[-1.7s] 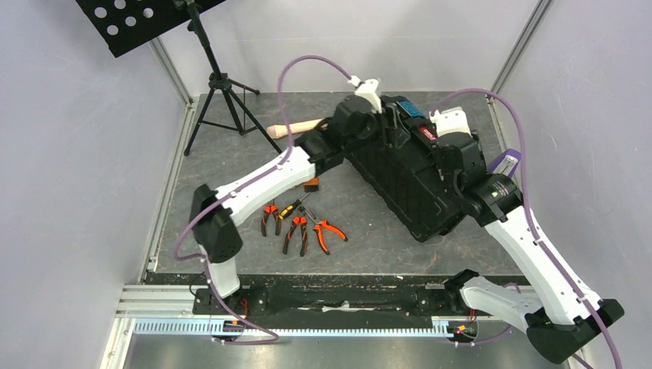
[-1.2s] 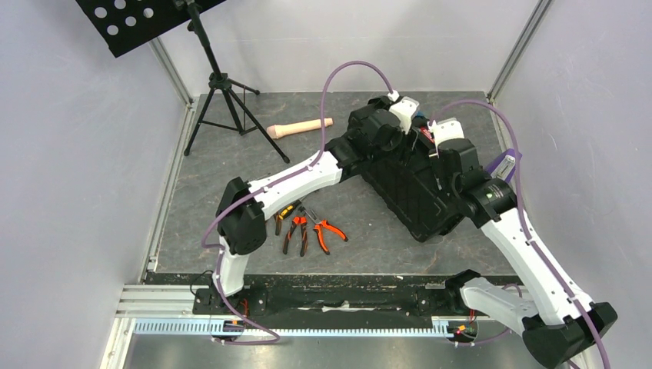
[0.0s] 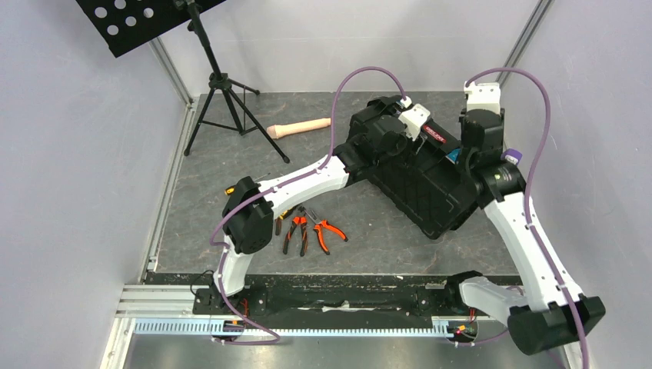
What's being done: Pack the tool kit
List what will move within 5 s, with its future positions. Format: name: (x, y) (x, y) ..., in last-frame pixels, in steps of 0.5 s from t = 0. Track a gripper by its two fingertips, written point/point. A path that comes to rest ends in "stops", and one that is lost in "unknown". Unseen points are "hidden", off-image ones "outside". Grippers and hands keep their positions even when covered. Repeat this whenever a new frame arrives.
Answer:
black toolbox with blue latches: (414, 166) (402, 163) (390, 159) (385, 158) (385, 158) (385, 158) (384, 158) (385, 157) (388, 156) stops
robot's left gripper: (401, 144)/(414, 154) (394, 138)/(408, 148) (364, 126)/(380, 134) (328, 140)/(353, 139) (338, 148)/(361, 142) (346, 168)/(371, 167) (357, 173)/(379, 173) (362, 175)/(380, 173) (359, 174)/(375, 171) (354, 170)/(372, 167) (359, 169)/(377, 166)
robot's right gripper: (484, 129)/(497, 129) (457, 145)/(472, 151) (420, 167)/(431, 171) (416, 144)/(437, 141) (391, 158)/(415, 149) (391, 162)/(410, 156) (400, 161)/(406, 158) (410, 157)/(410, 157) (419, 150)/(420, 150) (421, 133)/(450, 129) (429, 153)/(451, 159)

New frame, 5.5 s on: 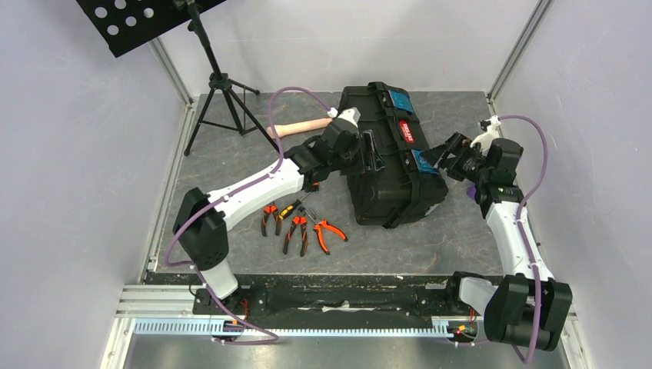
robot's left gripper: (362, 168)/(381, 165) (362, 168)/(382, 166) (363, 169)/(382, 166) (363, 169)/(383, 167) (364, 169)/(383, 167) (364, 168)/(383, 166) (342, 172)/(362, 170) (353, 166)/(373, 165) (361, 163)/(380, 162) (364, 163)/(382, 162) (366, 162)/(384, 161)
robot's right gripper: (422, 154)/(437, 161) (422, 155)/(437, 162) (420, 156)/(434, 161) (416, 146)/(426, 150) (396, 157)/(403, 157) (400, 133)/(409, 133) (406, 114)/(419, 119) (405, 100)/(418, 106) (402, 95)/(414, 103) (400, 91)/(409, 100) (402, 73)/(407, 80)

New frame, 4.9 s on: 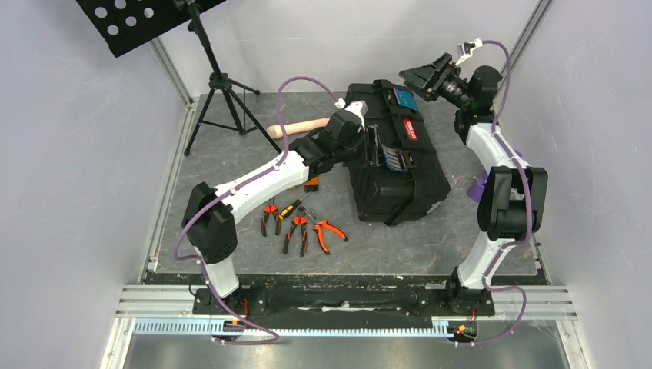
robot's left gripper: (366, 162)/(384, 162) (368, 160)/(385, 160) (369, 160)/(386, 159) (369, 160)/(386, 160) (370, 160)/(387, 159) (371, 159)/(388, 159) (372, 159)/(389, 158) (368, 160)/(385, 159) (349, 169)/(366, 167) (330, 181)/(351, 178) (301, 188)/(328, 186)
robot's right gripper: (402, 74)/(406, 81) (414, 86)/(426, 94) (408, 96)/(421, 105) (403, 91)/(416, 99) (394, 88)/(402, 94) (392, 84)/(395, 88) (378, 85)/(380, 85) (415, 106)/(432, 107) (410, 125)/(428, 125) (405, 126)/(425, 122) (409, 135)/(428, 129)

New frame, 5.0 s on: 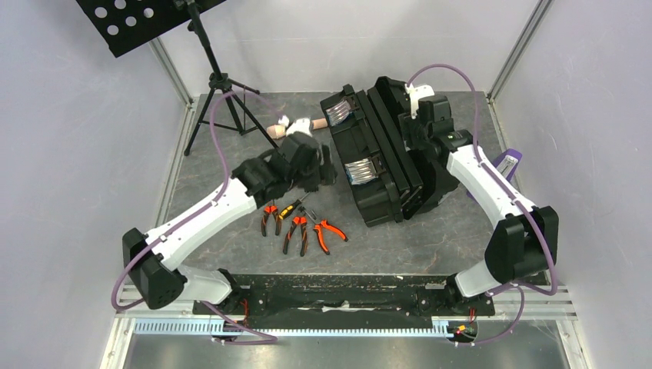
robot's left gripper: (308, 177)/(334, 175) (342, 145)/(368, 143) (347, 146)/(372, 143) (345, 151)/(369, 145) (340, 161)/(362, 154) (337, 164)/(358, 157) (338, 155)/(360, 148) (337, 155)/(359, 149) (338, 156)/(360, 149) (339, 159)/(361, 153) (335, 161)/(356, 154)
robot's right gripper: (411, 137)/(430, 131) (416, 138)/(430, 133) (420, 141)/(432, 135) (416, 134)/(423, 128) (459, 90)/(459, 90) (426, 124)/(442, 113) (417, 127)/(435, 115) (412, 128)/(430, 116) (420, 130)/(431, 121) (420, 128)/(424, 125) (418, 125)/(421, 122)

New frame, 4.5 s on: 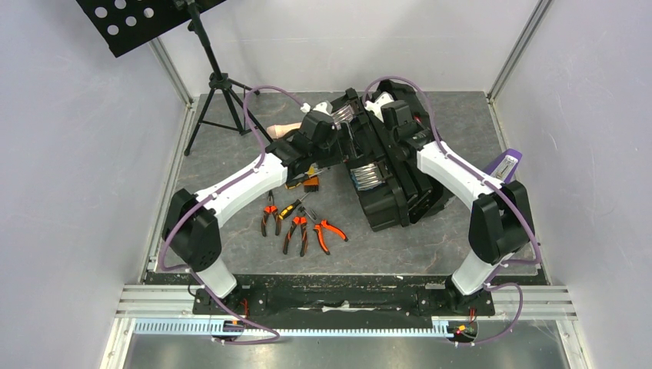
black toolbox with blue latches: (393, 156) (392, 157) (393, 156) (401, 153) (418, 150) (417, 150) (410, 144) (408, 146) (406, 148) (404, 150) (401, 153)
robot's left gripper: (339, 160)/(361, 153) (335, 160)/(356, 153) (330, 158)/(351, 149) (335, 166)/(351, 160) (340, 170)/(356, 164) (341, 173)/(353, 168) (334, 164)/(343, 159) (336, 165)/(343, 161) (337, 166)/(344, 162) (332, 173)/(339, 169) (329, 175)/(337, 171)
robot's right gripper: (420, 129)/(424, 125) (418, 125)/(421, 121) (419, 115)/(422, 112) (433, 110)/(436, 106) (458, 109)/(462, 106) (460, 109)/(464, 106) (466, 108)/(471, 105) (457, 106)/(476, 101) (457, 92)/(490, 89) (445, 128)/(476, 128) (446, 142)/(476, 142)

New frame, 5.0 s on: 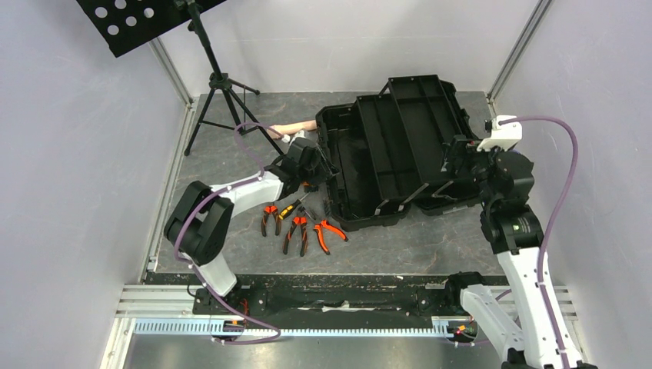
orange-handled pliers: (327, 232) (326, 233) (326, 233) (326, 233) (326, 233) (326, 233) (326, 233) (325, 230) (319, 203) (345, 164) (358, 156)
robot's left gripper: (329, 176)/(336, 172) (322, 179)/(329, 175) (331, 180)/(339, 176) (329, 186)/(345, 179) (287, 177)/(311, 170) (288, 222)/(311, 221) (309, 233)/(320, 233) (319, 235)/(319, 235) (307, 202)/(307, 202) (338, 159)/(338, 159) (349, 155)/(349, 155)
robot's right gripper: (446, 143)/(477, 143) (450, 148)/(482, 149) (451, 149)/(483, 150) (447, 150)/(480, 150) (419, 159)/(447, 150) (406, 168)/(432, 157) (413, 173)/(441, 163) (429, 171)/(461, 163) (441, 176)/(476, 174) (462, 181)/(498, 187) (466, 183)/(501, 191)

